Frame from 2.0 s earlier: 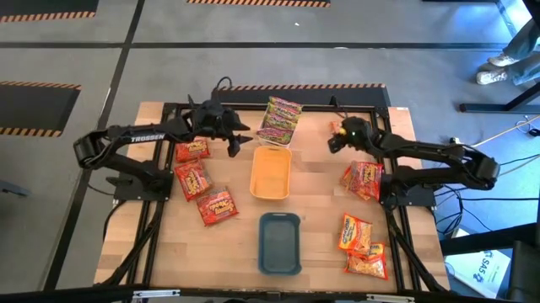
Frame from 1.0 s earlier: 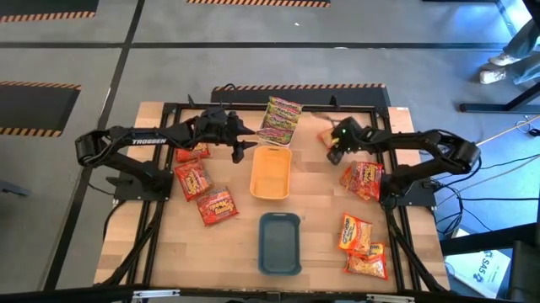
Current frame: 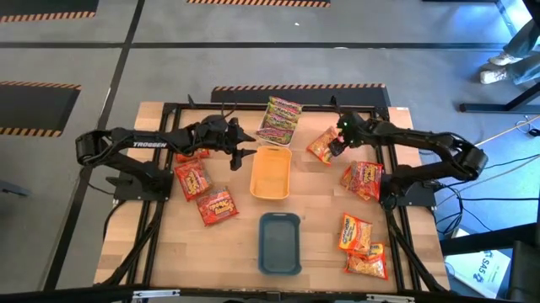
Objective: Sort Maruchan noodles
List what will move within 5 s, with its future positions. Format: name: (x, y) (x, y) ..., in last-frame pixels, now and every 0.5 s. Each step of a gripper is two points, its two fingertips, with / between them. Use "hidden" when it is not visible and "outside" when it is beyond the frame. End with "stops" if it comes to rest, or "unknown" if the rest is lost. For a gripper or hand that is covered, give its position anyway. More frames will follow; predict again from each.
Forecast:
orange Maruchan noodle packet: (325, 145) (324, 143) (319, 141) (315, 142) (310, 141) (301, 144) (291, 148) stops
robot's left gripper: (256, 141)/(257, 151) (260, 146)/(261, 156) (262, 146)/(263, 157) (259, 134)/(262, 145) (261, 137)/(264, 152) (270, 143)/(273, 157) (288, 141)/(291, 155) (294, 147)/(295, 154) (290, 147)/(290, 150) stops
robot's right gripper: (334, 144)/(345, 138) (329, 146)/(335, 140) (327, 136)/(327, 136) (323, 140)/(324, 140) (320, 141)/(320, 140) (308, 141)/(308, 140) (298, 148)/(298, 148) (295, 149)/(296, 147) (314, 156)/(316, 140) (300, 159)/(300, 145) (288, 157)/(288, 148)

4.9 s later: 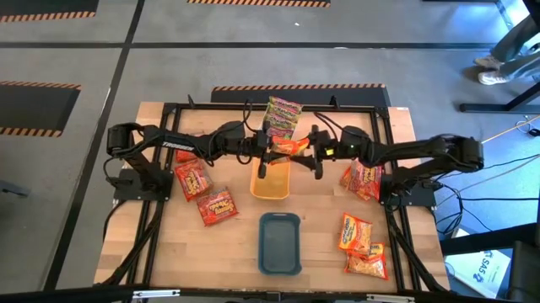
orange Maruchan noodle packet: (289, 149) (289, 147) (286, 145) (280, 142) (277, 148) (278, 153) stops
robot's left gripper: (291, 150)/(291, 153) (291, 148)/(291, 152) (275, 145)/(275, 150) (246, 155)/(247, 160) (244, 164)/(245, 169) (245, 163)/(245, 168) stops
robot's right gripper: (289, 159)/(289, 147) (288, 153)/(288, 150) (287, 151)/(287, 149) (282, 147)/(282, 145) (280, 155)/(280, 153) (281, 158)/(281, 156) (277, 158)/(277, 147) (271, 161)/(270, 152) (273, 158)/(273, 158) (269, 151)/(269, 151) (274, 152)/(274, 141)

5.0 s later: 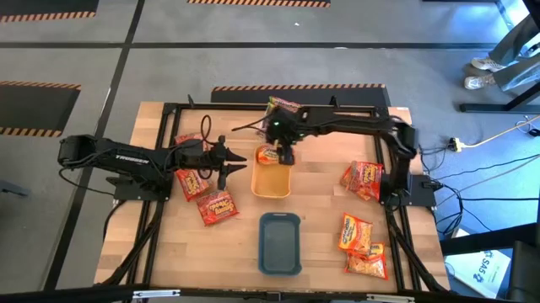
orange Maruchan noodle packet: (355, 234) (355, 234) (355, 234) (355, 234) (351, 231) (334, 220) (324, 212) (322, 210) (324, 210) (322, 210) (319, 208)
robot's left gripper: (247, 161)/(247, 166) (248, 159)/(249, 166) (252, 168)/(252, 177) (252, 178)/(251, 187) (252, 182)/(250, 192) (268, 187)/(268, 196) (306, 187)/(307, 196) (317, 187)/(319, 194) (316, 199)/(319, 205) stops
robot's right gripper: (274, 152)/(274, 141) (324, 169)/(327, 158) (344, 217)/(349, 208) (350, 235)/(359, 229) (349, 241)/(357, 234) (314, 215)/(320, 205) (334, 221)/(338, 210) (334, 221)/(338, 210) (332, 219)/(336, 208) (331, 218)/(335, 207) (327, 214)/(332, 203)

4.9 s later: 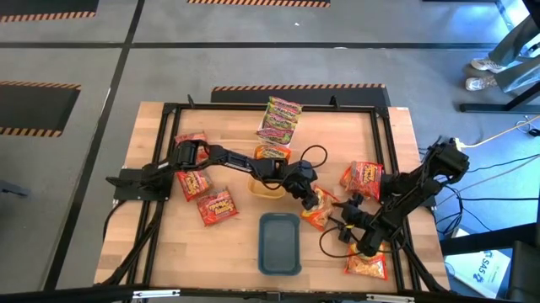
orange Maruchan noodle packet: (320, 209) (316, 206) (300, 190) (283, 174) (269, 162) (270, 163) (270, 163) (270, 165) (270, 166) (266, 172) (264, 174)
robot's left gripper: (314, 199)/(318, 204) (317, 204)/(318, 206) (320, 199)/(320, 199) (293, 166)/(293, 166) (271, 163)/(271, 163) (270, 167)/(270, 167) (276, 162)/(273, 165) (272, 156)/(268, 162) (255, 173)/(253, 180) (245, 202)/(244, 209) (251, 201)/(249, 208)
robot's right gripper: (328, 216)/(332, 205) (325, 210)/(330, 199) (327, 210)/(332, 198) (333, 186)/(340, 175) (331, 178)/(339, 168) (329, 179)/(337, 168) (328, 179)/(336, 169) (329, 181)/(336, 170) (336, 208)/(339, 196) (352, 246)/(357, 237) (356, 254)/(363, 245)

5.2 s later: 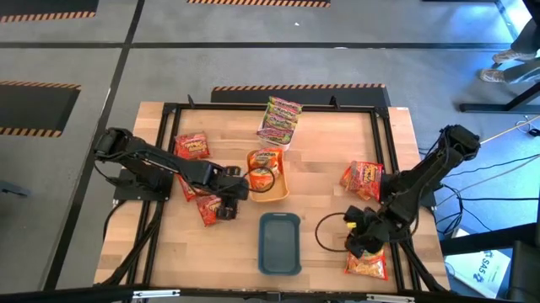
orange Maruchan noodle packet: (366, 260) (366, 260) (366, 260) (366, 260) (366, 260) (366, 260) (357, 247) (334, 216) stops
robot's left gripper: (241, 195)/(240, 202) (242, 177)/(242, 183) (256, 170)/(256, 176) (254, 165)/(255, 172) (255, 165)/(256, 172) (255, 173)/(256, 182) (253, 181)/(254, 190) (248, 185)/(249, 194) stops
robot's right gripper: (344, 242)/(350, 233) (312, 192)/(316, 181) (294, 182)/(297, 170) (298, 181)/(301, 170) (320, 213)/(324, 202) (349, 251)/(358, 244) (348, 248)/(356, 239) (327, 214)/(333, 203) (332, 206)/(336, 195) (329, 212)/(330, 203) (328, 210)/(329, 206)

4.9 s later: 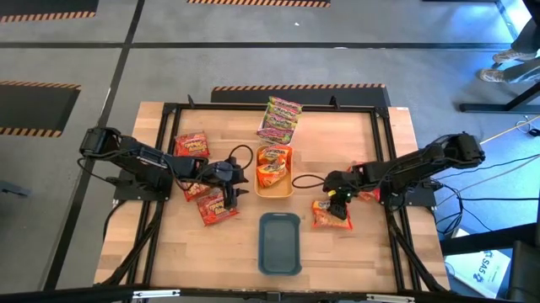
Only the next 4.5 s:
orange Maruchan noodle packet: (332, 215) (329, 214) (324, 204) (302, 176) (285, 178) (275, 180) stops
robot's right gripper: (328, 212)/(329, 206) (326, 208)/(326, 208) (324, 200)/(324, 200) (310, 175)/(310, 175) (277, 172)/(277, 172) (275, 175)/(275, 174) (276, 175)/(276, 174) (275, 182)/(276, 170) (306, 188)/(308, 178) (341, 183)/(345, 179)

